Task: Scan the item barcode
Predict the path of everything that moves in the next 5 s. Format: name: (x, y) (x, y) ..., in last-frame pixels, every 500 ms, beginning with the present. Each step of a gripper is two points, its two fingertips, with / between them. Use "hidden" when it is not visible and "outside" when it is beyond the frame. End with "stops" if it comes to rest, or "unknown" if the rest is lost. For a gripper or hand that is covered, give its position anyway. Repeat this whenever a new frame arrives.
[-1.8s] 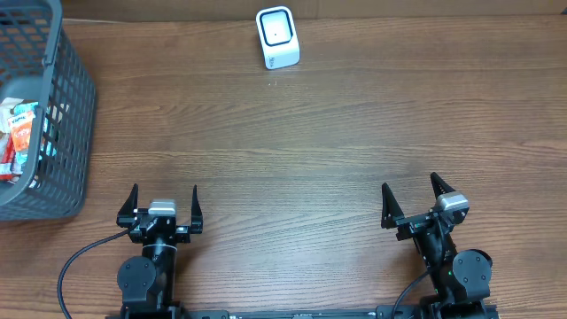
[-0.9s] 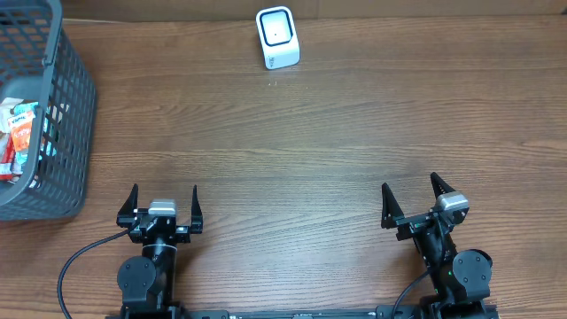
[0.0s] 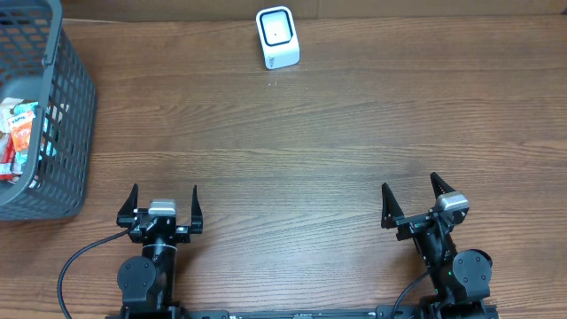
robot's left gripper: (139, 186)/(190, 188) (139, 186)/(190, 188) (139, 186)/(190, 188) (139, 186)/(190, 188) (139, 186)/(190, 188) (140, 186)/(190, 188) (139, 186)/(189, 188) (139, 186)/(189, 188) (155, 182)/(204, 192) (164, 184)/(211, 195) (125, 179)/(188, 191)

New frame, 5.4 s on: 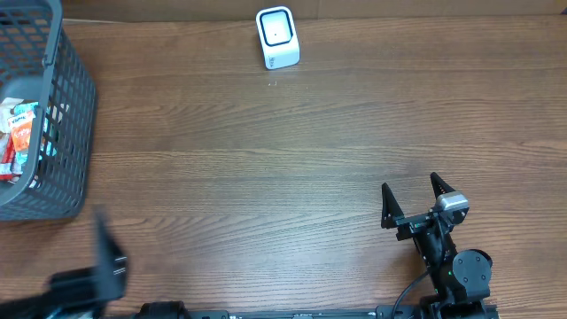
robot's left gripper: outside/(92, 200) outside outside/(26, 38) outside outside/(3, 105) outside/(31, 124) (24, 142)/(65, 127) (27, 144)/(68, 131) (36, 143)/(61, 135) (37, 144)/(59, 136) outside/(4, 97)

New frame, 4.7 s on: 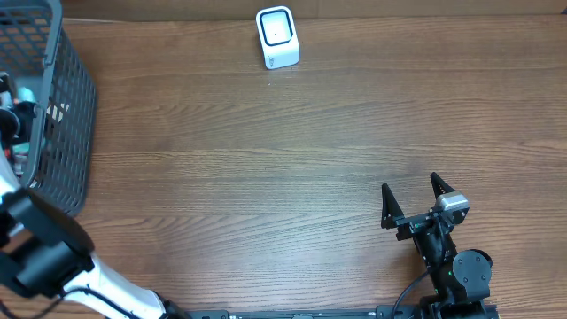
teal packet: (23, 120) hidden (48, 78) (108, 93) (209, 118) (310, 143) (355, 153) (360, 157) (361, 161) stops
orange tissue pack: hidden hidden (35, 89) hidden hidden hidden hidden hidden hidden hidden (356, 166)
jar with green lid: hidden hidden (83, 93) (135, 107) (221, 131) (307, 154) hidden hidden hidden hidden hidden
robot's left gripper: (20, 132)/(44, 124) outside (7, 91)/(40, 81) (116, 104)/(146, 99) (232, 117)/(258, 119) (313, 140)/(335, 148) (338, 153)/(357, 163) (343, 152)/(362, 164) (346, 155)/(365, 166) (339, 154)/(372, 171) (336, 153)/(373, 173)

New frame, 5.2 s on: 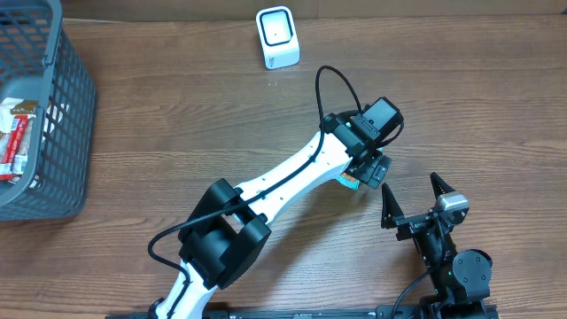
teal packet: (360, 163) (360, 163) (360, 163) (360, 163) (360, 163) (360, 163) (360, 163) (359, 163) (359, 163) (348, 154) (308, 148)
orange tissue pack: (356, 166) (356, 166) (356, 166) (356, 166) (356, 166) (356, 166) (356, 166) (356, 166) (355, 166) (343, 157) (306, 151)
robot's left gripper: (336, 152)/(374, 172) (341, 152)/(372, 169) (342, 150)/(372, 167) (346, 153)/(367, 165) (347, 151)/(368, 163) (342, 140)/(375, 159) (343, 144)/(375, 163) (346, 155)/(370, 169) (347, 157)/(366, 168) (335, 147)/(354, 157) (293, 147)/(313, 153)

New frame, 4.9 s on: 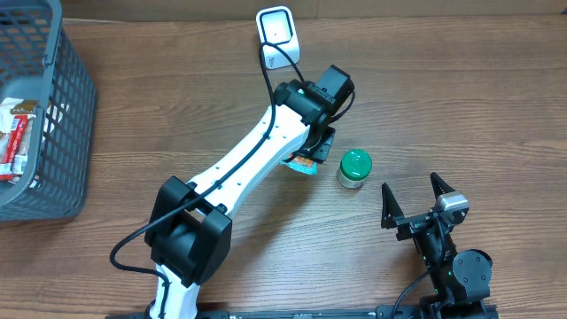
teal packet: (309, 146) (300, 161) (302, 170) (304, 178) stops
orange tissue pack: (307, 149) (299, 167) (301, 178) (302, 190) stops
white and brown pouch: (27, 136) (27, 136) (27, 136) (27, 136) (27, 136) (27, 136) (27, 136) (27, 136) (27, 136) (35, 131) (39, 128)
robot's left gripper: (296, 145)/(316, 152) (288, 164)/(305, 167) (298, 179)/(316, 182) (291, 181)/(322, 184) (278, 147)/(313, 149) (124, 56)/(182, 55) outside/(22, 78) outside/(7, 115) outside/(36, 146) (13, 163)/(38, 156) (24, 158)/(29, 157)

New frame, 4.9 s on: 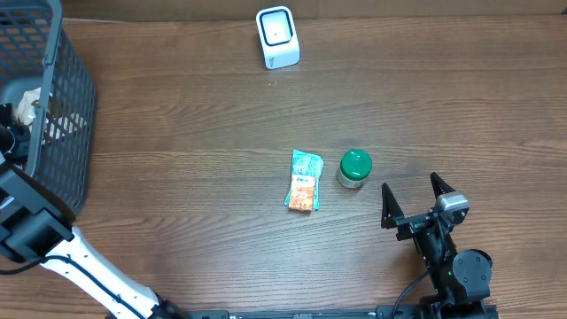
white and brown pouch: (39, 128) (40, 125) (35, 122) (28, 123) (29, 123) (30, 122) (30, 127) stops
robot's left gripper: (22, 158)/(27, 157) (8, 162)/(51, 149) outside/(32, 128) outside/(20, 122) (8, 142)/(18, 132) (15, 139)/(15, 139) (15, 137)/(15, 137) (8, 137)/(34, 130) outside/(43, 127) (25, 145)/(50, 138) (36, 141)/(37, 141)

